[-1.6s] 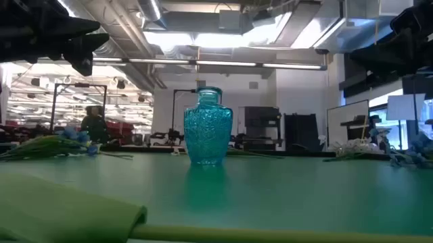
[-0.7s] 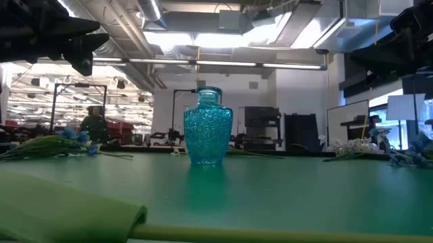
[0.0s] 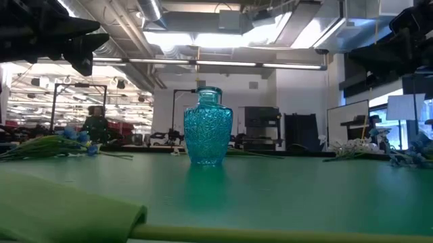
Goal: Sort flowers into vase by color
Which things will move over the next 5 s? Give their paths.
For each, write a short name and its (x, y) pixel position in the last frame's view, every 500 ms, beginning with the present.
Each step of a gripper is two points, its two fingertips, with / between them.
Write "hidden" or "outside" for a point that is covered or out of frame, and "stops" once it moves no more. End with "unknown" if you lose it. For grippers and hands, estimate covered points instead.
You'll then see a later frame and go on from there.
yellow tulip: hidden hidden hidden hidden hidden (383, 114) (292, 42) (254, 13) (242, 8) hidden hidden
robot's right gripper: (351, 48)/(350, 50) (343, 54)/(341, 57) (385, 73)/(387, 75) outside outside (390, 116)/(391, 117) outside/(263, 0) outside outside outside outside

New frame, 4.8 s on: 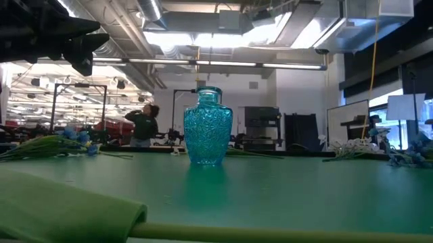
yellow tulip: hidden hidden hidden (219, 9) (217, 15) (217, 28) (215, 57) (218, 74) stops
yellow tulip: (106, 152) (106, 152) (106, 152) (106, 152) (106, 152) (106, 152) (106, 152) (106, 152) (125, 99) hidden hidden
robot's left gripper: (108, 37)/(99, 27) (108, 37)/(99, 27) (109, 31)/(101, 19) outside (133, 41)/(136, 32) (116, 114)/(125, 112) (88, 143)/(101, 142) (89, 155)/(98, 154) (134, 97)/(135, 97) outside outside

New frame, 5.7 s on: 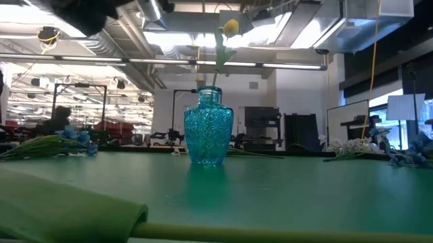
blue glass vase: (208, 127) (210, 127) (214, 126) (252, 141) (254, 142) (253, 142) (253, 142) (254, 142) (257, 142) (268, 139) (266, 140)
yellow tulip: (219, 74) (228, 66) (252, 44) (386, 163) (379, 162) (379, 163) (379, 163) (379, 163) (380, 162) (382, 155) (383, 158)
yellow tulip: (204, 17) (213, 21) (214, 14) (214, 17) (193, 44) (196, 155) (201, 156) (206, 157) stops
green flower stem with broad leaf: (135, 217) (135, 217) (135, 217) (74, 221) stops
robot's left gripper: outside outside outside outside (214, 5)/outside (147, 68)/(150, 57) (181, 30)/(180, 7) (225, 73)/(212, 64) (244, 112)/(225, 111) (252, 136)/(234, 136) (245, 123)/(230, 125)

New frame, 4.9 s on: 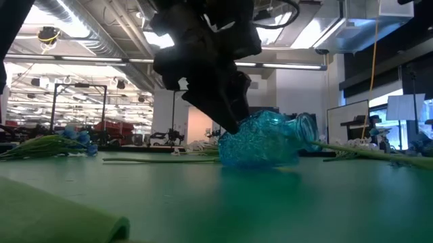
blue glass vase: (267, 140) (265, 142) (265, 142) (265, 142) (265, 142) (265, 142) (272, 143) (280, 143) (295, 143) (302, 143) (306, 132)
yellow tulip: (382, 156) (386, 165) (386, 166) (386, 166) (386, 166) (386, 166) (389, 165) (392, 163) (399, 158) (403, 157) (405, 131)
robot's left gripper: (248, 126)/(233, 128) (226, 117)/(210, 126) (173, 117)/(155, 120) (173, 115)/(166, 107) (185, 118)/(177, 119) (218, 125)/(199, 123) (247, 122)/(228, 123) (266, 140)/(252, 136) (293, 144)/(284, 141) (292, 146)/(282, 145) (289, 148)/(278, 147)
robot's right gripper: outside outside outside/(334, 2) outside outside outside/(318, 11) outside outside outside outside outside

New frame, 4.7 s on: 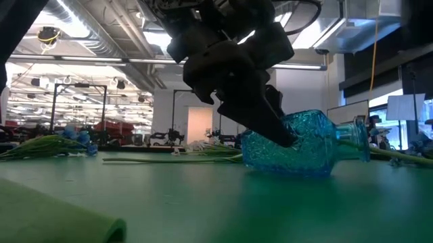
blue glass vase: (302, 143) (309, 125) (315, 107) (334, 55) (334, 47) (315, 55) (283, 30) (265, 8) (262, 7) (265, 9) (267, 11)
yellow tulip: (403, 157) (406, 114) (409, 71) hidden hidden (324, 5) (296, 3) hidden hidden hidden hidden
robot's left gripper: (291, 146)/(281, 145) (290, 145)/(280, 141) (305, 106)/(305, 89) (319, 68)/(327, 38) (325, 71)/(340, 44) (300, 77)/(313, 60) (273, 26)/(286, 11) (255, 16)/(270, 4) (255, 17)/(269, 5) (255, 19)/(269, 8) (257, 15)/(272, 8)
robot's right gripper: outside (430, 165)/(431, 166) (360, 78)/(360, 79) outside/(321, 5) outside outside outside outside outside outside/(270, 7) (250, 6)/(273, 19)

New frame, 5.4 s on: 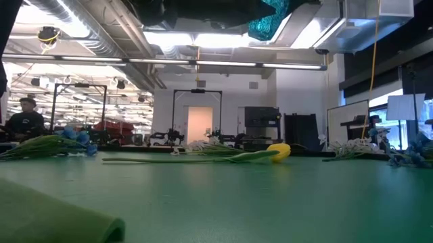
blue glass vase: (269, 12) (266, 15) (277, 24) (289, 59) (302, 95) (312, 123) stops
yellow tulip: hidden hidden hidden hidden hidden (272, 42) (270, 41) (272, 40) (279, 38) (281, 35) (281, 35)
yellow tulip: (206, 157) (206, 157) (206, 157) (206, 157) (206, 157) (206, 157) (206, 157) (206, 157) (204, 144) (193, 96) hidden
robot's left gripper: (259, 11)/(274, 5) (252, 28)/(262, 21) (200, 78)/(199, 73) (127, 78)/(114, 64) (101, 63)/(87, 38) (110, 38)/outside (189, 67)/(190, 54) (228, 130)/(236, 129) (237, 161)/(245, 162) (192, 68)/(192, 68) outside
robot's right gripper: (250, 10)/(273, 23) (253, 8)/(274, 23) (262, 25)/(283, 38) (284, 113)/(308, 120) (301, 124)/(328, 134) (296, 95)/(325, 110) outside/(332, 26) outside outside outside outside

